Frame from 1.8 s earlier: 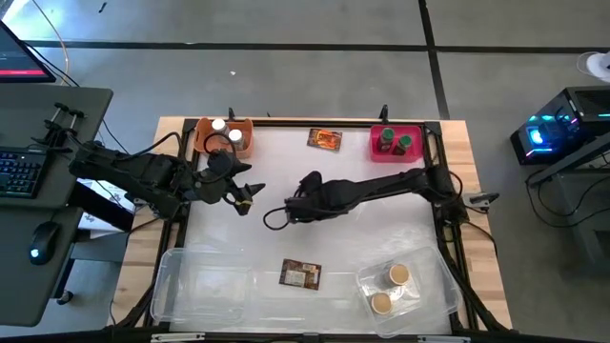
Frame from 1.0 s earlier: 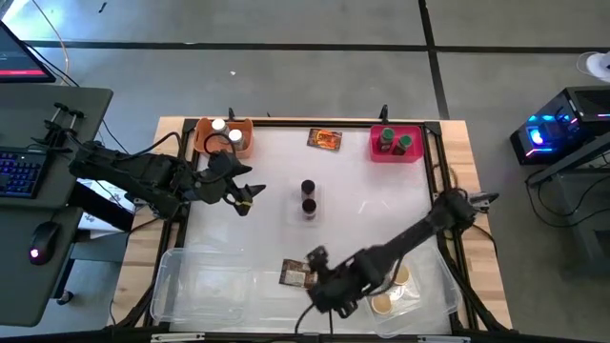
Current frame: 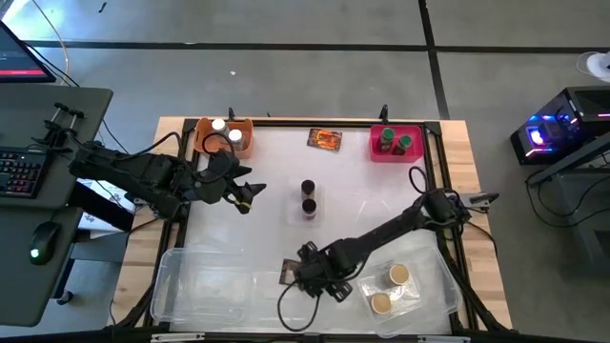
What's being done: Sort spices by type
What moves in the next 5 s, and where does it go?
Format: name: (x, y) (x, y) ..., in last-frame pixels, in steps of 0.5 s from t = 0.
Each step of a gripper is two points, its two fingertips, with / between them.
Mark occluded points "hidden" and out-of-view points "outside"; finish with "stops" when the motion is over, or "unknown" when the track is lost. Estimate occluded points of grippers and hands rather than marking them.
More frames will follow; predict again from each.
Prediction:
orange and brown spice packet: (300, 274) (294, 272) (288, 270) (285, 267) (285, 265) (284, 265) (284, 266) (289, 267) (290, 267) hidden hidden
robot's left gripper: (252, 170)/(265, 185) (252, 169)/(265, 184) (252, 169)/(265, 184) (252, 169)/(265, 184) (252, 169)/(265, 183) (237, 141)/(246, 157) (241, 147)/(252, 164) (245, 151)/(256, 170) (245, 152)/(255, 170) (245, 152)/(255, 170) (250, 155)/(261, 173)
robot's right gripper: (323, 283)/(310, 267) (321, 279)/(309, 265) (309, 274)/(303, 268) (301, 277)/(299, 274) (300, 271)/(300, 271) (280, 253)/(280, 253) (279, 260)/(280, 252) (278, 273)/(277, 253) (284, 276)/(280, 266) (284, 267)/(284, 267) (323, 271)/(323, 271)

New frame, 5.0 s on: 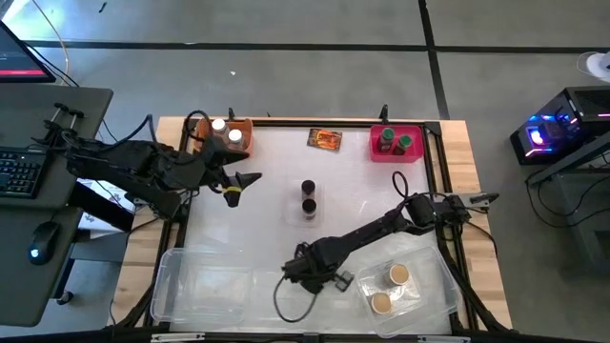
orange and brown spice packet: hidden hidden (321, 264) (321, 263) (322, 262) (322, 263) (315, 258) (301, 239) (287, 216) stops
robot's left gripper: (250, 155)/(261, 173) (252, 159)/(262, 178) (246, 161)/(255, 183) (236, 177)/(241, 200) (241, 180)/(249, 201) (242, 180)/(251, 201) (242, 179)/(250, 200) (244, 179)/(252, 200) (257, 184)/(265, 197) (266, 197)/(279, 209) (274, 203)/(287, 215)
robot's right gripper: (323, 271)/(323, 271) (305, 270)/(305, 270) (321, 272)/(320, 256) (330, 263)/(333, 243) (312, 256)/(319, 240) (313, 263)/(318, 246) (319, 261)/(320, 260) (280, 223)/(280, 222) (279, 206)/(279, 205) (283, 210)/(283, 209) (285, 205)/(285, 204)

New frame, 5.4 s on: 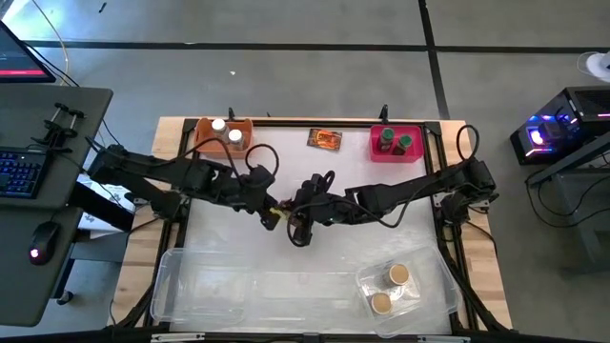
orange and brown spice packet: (285, 213) (282, 213) (276, 214) (276, 223) (276, 219) (276, 215) (244, 220) (211, 225) (198, 227) stops
robot's left gripper: (278, 204)/(283, 209) (275, 204)/(275, 204) (260, 203)/(260, 203) (265, 213)/(265, 213) (264, 208)/(264, 208) (261, 206)/(261, 206) (258, 204)/(258, 204) (249, 198)/(249, 198) (213, 201)/(215, 204) (202, 202)/(208, 215) (200, 205)/(204, 218)
robot's right gripper: (285, 206)/(285, 205) (283, 210)/(285, 203) (282, 229)/(285, 211) (282, 233)/(283, 215) (282, 227)/(283, 214) (284, 221)/(284, 220) (278, 217)/(281, 204) (279, 219)/(282, 206) (282, 220)/(285, 206) stops

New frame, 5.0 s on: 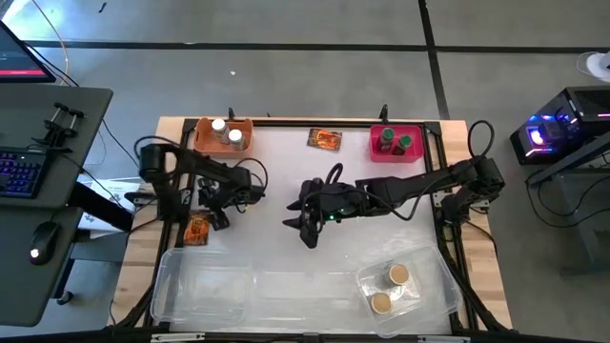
orange and brown spice packet: (196, 229) (194, 232) (224, 219) (224, 244) (223, 269) (225, 284) (221, 283) (200, 283) (182, 286) hidden hidden
robot's left gripper: (200, 205)/(204, 218) (197, 215)/(199, 221) (222, 207)/(222, 207) (224, 184)/(224, 184) (235, 243)/(235, 243) (209, 267)/(209, 267) (211, 268)/(211, 268) (198, 282)/(198, 282) (186, 276)/(186, 276) (207, 256)/(207, 256) (202, 271)/(202, 271)
robot's right gripper: (283, 222)/(287, 209) (285, 230)/(289, 216) (284, 228)/(288, 215) (277, 220)/(281, 206) (273, 219)/(276, 206) (276, 221)/(279, 207) (275, 227)/(276, 213) (266, 246)/(266, 233) (262, 248)/(263, 236) (264, 253)/(265, 241) (269, 260)/(270, 247)

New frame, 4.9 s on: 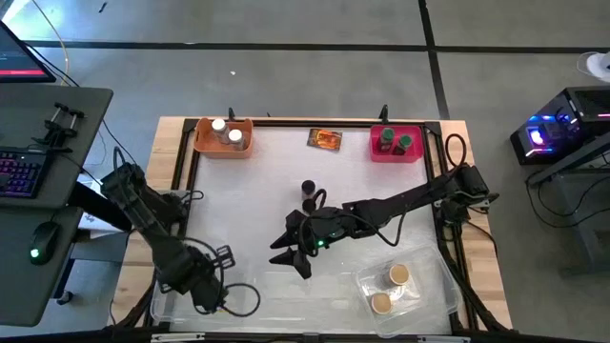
robot's left gripper: (203, 270)/(203, 270) (212, 285)/(212, 285) (212, 289)/(212, 289) (211, 287)/(211, 287) (216, 288)/(209, 290) (210, 274)/(198, 282) (231, 194)/(231, 208) (239, 170)/(240, 177) (258, 129)/(260, 131) (268, 104)/(270, 108) (297, 119)/(302, 122)
robot's right gripper: (269, 260)/(270, 247) (270, 260)/(271, 247) (270, 260)/(271, 247) (271, 263)/(272, 249) (271, 263)/(272, 249) (269, 261)/(269, 247) (273, 224)/(272, 209) (284, 157)/(294, 153) (324, 133)/(334, 133) (322, 126)/(332, 125) (310, 87)/(320, 85)

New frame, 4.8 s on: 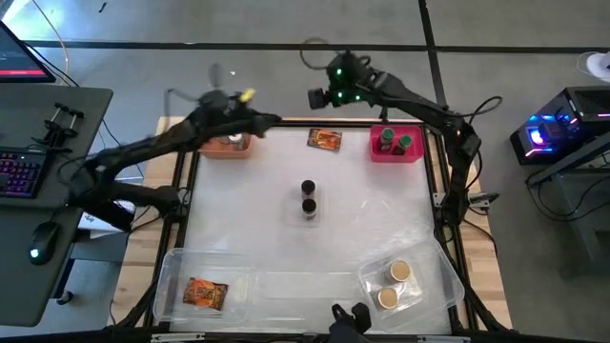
robot's left gripper: (277, 115)/(281, 117) (314, 122)/(319, 126) (316, 136)/(316, 136) (314, 141)/(314, 141) (304, 142)/(304, 142) (314, 136)/(314, 136) (309, 92)/(309, 92) (201, 59)/(201, 59) (205, 71)/(205, 71) (213, 71)/(213, 71) (214, 72)/(214, 72)
robot's right gripper: (311, 102)/(322, 100) (318, 84)/(330, 80) (320, 93)/(332, 88) (318, 94)/(330, 90) (314, 101)/(326, 97) (321, 103)/(333, 98) (326, 89)/(339, 85) (292, 110)/(302, 109) (315, 115)/(326, 115) (318, 136)/(326, 134) (324, 145)/(332, 142)

